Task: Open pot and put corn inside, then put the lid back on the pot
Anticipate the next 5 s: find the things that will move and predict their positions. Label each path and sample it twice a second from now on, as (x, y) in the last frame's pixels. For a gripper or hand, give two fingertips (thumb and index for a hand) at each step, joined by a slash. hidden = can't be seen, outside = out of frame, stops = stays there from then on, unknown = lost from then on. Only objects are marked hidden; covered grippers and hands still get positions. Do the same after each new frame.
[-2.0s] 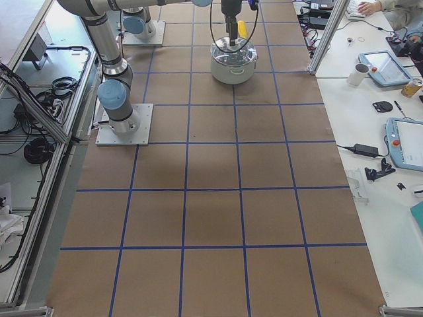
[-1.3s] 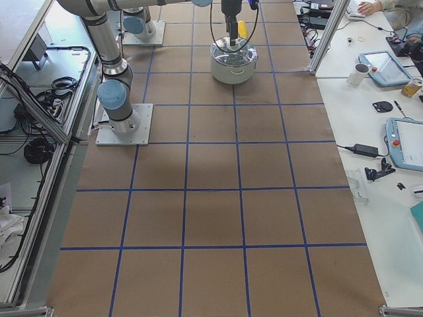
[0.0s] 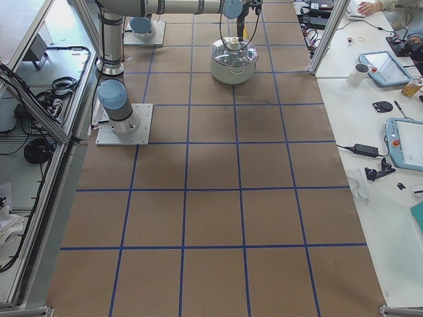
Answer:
glass pot lid: (234, 51) (234, 51) (234, 51) (234, 51) (234, 50) (237, 51) (240, 52) (243, 54) (243, 63) (243, 72) (243, 73)
yellow corn cob: (243, 30) (243, 30) (243, 30) (243, 29) (243, 27) hidden hidden hidden hidden (237, 42) (236, 50)
right gripper: (241, 42)/(241, 38) (238, 45)/(238, 41) (235, 48)/(235, 45) (233, 50)/(233, 47) (233, 49)/(233, 46) (236, 49)/(236, 46) (239, 49)/(239, 46) (242, 50)/(242, 47) (243, 60)/(244, 56) (243, 69)/(245, 65) (243, 69)/(245, 65)
left gripper: outside outside outside (239, 28)/(246, 28) (239, 26)/(246, 26) (238, 21)/(245, 21) (237, 15)/(244, 15) (236, 13)/(243, 13) (235, 27)/(241, 27) (233, 41)/(240, 41) (232, 48)/(240, 48)

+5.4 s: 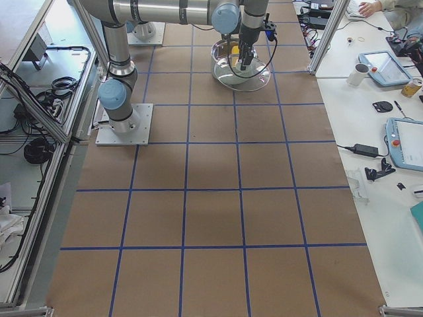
glass pot lid: (243, 73) (243, 66) (244, 59) (244, 52) (241, 44) (239, 45) (236, 48) (234, 50) stops
right gripper: (243, 69)/(245, 65) (244, 62)/(245, 58) (244, 55)/(245, 51) (243, 49)/(244, 46) (240, 42)/(240, 39) (238, 43)/(238, 40) (236, 46)/(236, 42) (233, 48)/(233, 45) stops
person's hand: (363, 4)/(359, 7) (363, 4)/(358, 7) (362, 4)/(358, 7) (362, 3)/(357, 6) (356, 2)/(351, 3) (355, 1)/(350, 3) (355, 1)/(350, 3) (354, 1)/(350, 3) (356, 2)/(352, 5) (359, 3)/(354, 6) (361, 4)/(356, 8)

